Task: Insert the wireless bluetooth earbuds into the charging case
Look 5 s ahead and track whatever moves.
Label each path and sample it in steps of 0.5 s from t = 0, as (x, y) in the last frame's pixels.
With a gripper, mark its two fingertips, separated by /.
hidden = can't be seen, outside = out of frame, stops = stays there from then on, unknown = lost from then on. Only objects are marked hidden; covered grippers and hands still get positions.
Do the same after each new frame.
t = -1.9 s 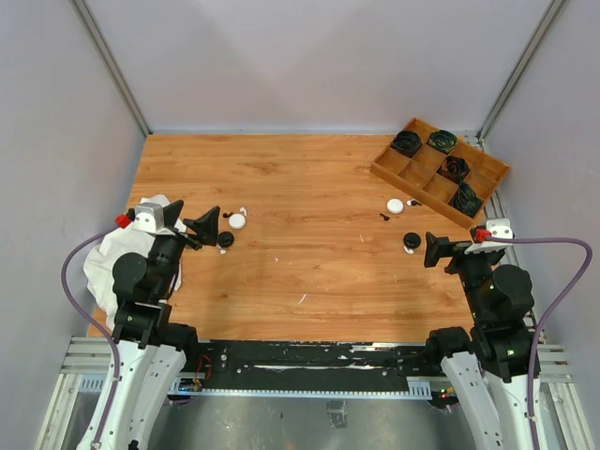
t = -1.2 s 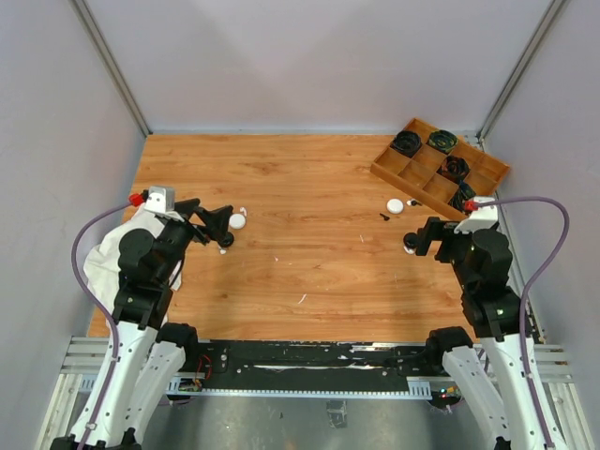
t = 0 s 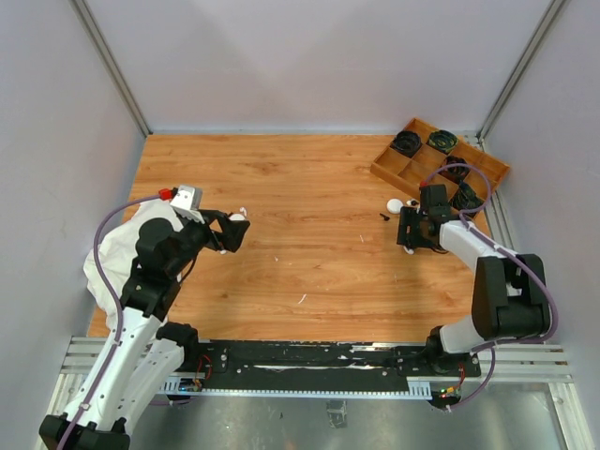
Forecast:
robot's left gripper: (219, 212)/(249, 221) (221, 213)/(250, 222) (234, 220)/(259, 229) (251, 233)/(271, 236) (267, 238)/(281, 239) (282, 242)/(293, 243) (293, 248)/(299, 249) (299, 250)/(302, 250) (299, 247)/(301, 249) (293, 238)/(295, 242) (290, 235)/(292, 241)
robot's right gripper: (402, 241)/(428, 245) (403, 238)/(422, 241) (400, 234)/(416, 236) (357, 231)/(372, 223) (324, 244)/(332, 227) (305, 250)/(308, 231) (299, 253)/(302, 233) (295, 257)/(297, 237) (297, 259)/(299, 230) (307, 248)/(313, 220) (296, 239)/(299, 219)

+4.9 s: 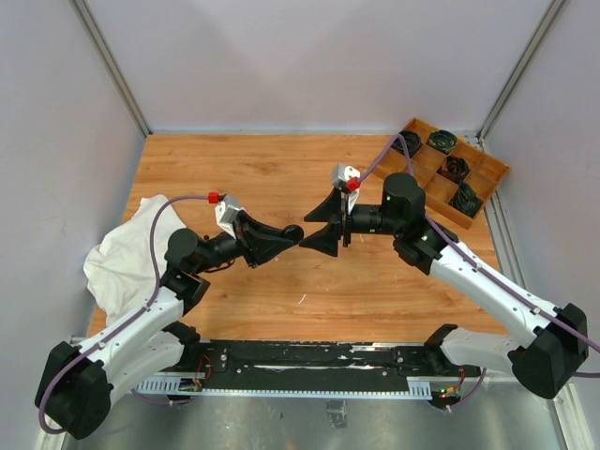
black round charging case: (292, 234) (290, 233) (290, 235) (290, 236) (292, 236) (295, 236) (295, 237) (294, 239) (294, 242) (294, 248) (295, 249)
robot's left gripper: (291, 236)/(293, 241) (289, 234)/(291, 240) (289, 233)/(290, 240) (288, 229)/(291, 244) (280, 220)/(291, 244) (290, 225)/(297, 247) (293, 230)/(296, 249) (298, 238)/(299, 248) (298, 240)/(299, 247) (298, 249)/(299, 258) (298, 254)/(299, 263)
robot's right gripper: (300, 242)/(303, 220) (292, 234)/(292, 219) (290, 233)/(290, 222) (289, 231)/(289, 225) (294, 234)/(294, 228) (295, 232)/(295, 225) (295, 236)/(295, 229) (292, 238)/(293, 231) (292, 240)/(292, 231) (293, 248)/(293, 231) (294, 245)/(296, 225)

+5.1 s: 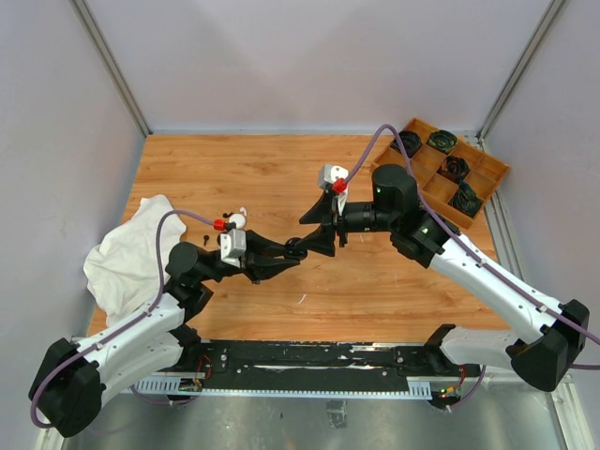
robot's right gripper: (296, 244)/(298, 223) (333, 220)/(348, 205) (358, 219)/(377, 213) (365, 214)/(384, 210) (364, 217)/(381, 215) (368, 225)/(385, 222) (382, 216)/(395, 213) (383, 219)/(394, 214) (381, 224)/(388, 220) (382, 223)/(386, 222) (368, 223)/(372, 221)

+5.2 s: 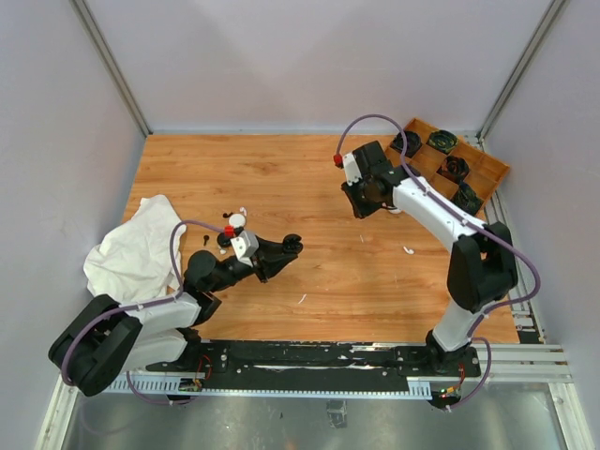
robot's right gripper: (356, 215)/(360, 213) (329, 211)/(333, 207) (304, 224)/(308, 220) (283, 242)/(286, 237) (278, 249)/(281, 244) (277, 250)/(280, 246) (277, 251)/(280, 247) (276, 252)/(282, 245) (279, 252)/(289, 239) (326, 210)/(341, 198) (383, 194)/(401, 191)

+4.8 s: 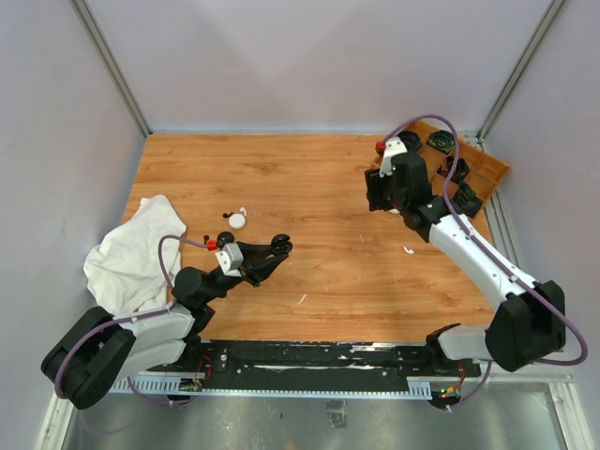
robot's right gripper: (369, 194)/(387, 190) (396, 199)/(413, 199) (402, 194)/(418, 193) (400, 202)/(418, 200) (397, 202)/(413, 199) (405, 200)/(421, 195) (411, 207)/(418, 201) (412, 207)/(418, 201) (411, 204)/(416, 198) (411, 207)/(415, 204) (410, 214)/(414, 212)

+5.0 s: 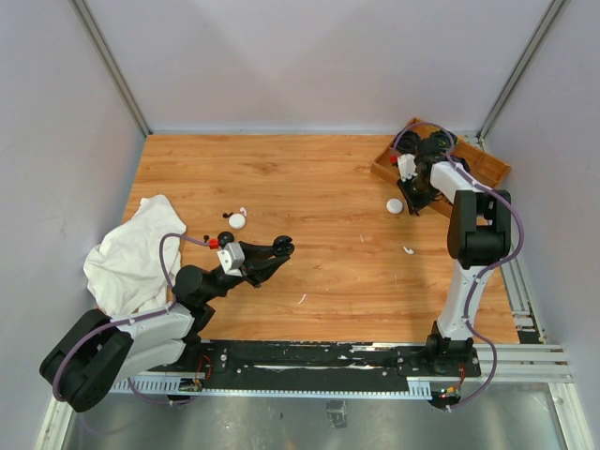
robot's right gripper: (410, 213)/(414, 211) (402, 228)/(406, 227) (398, 235)/(408, 233) (399, 235)/(407, 233) (400, 235)/(404, 234) (395, 227)/(399, 226) (365, 213)/(369, 210) (333, 216)/(336, 212) (302, 232)/(304, 226) (285, 242)/(286, 236) (280, 245)/(281, 239)

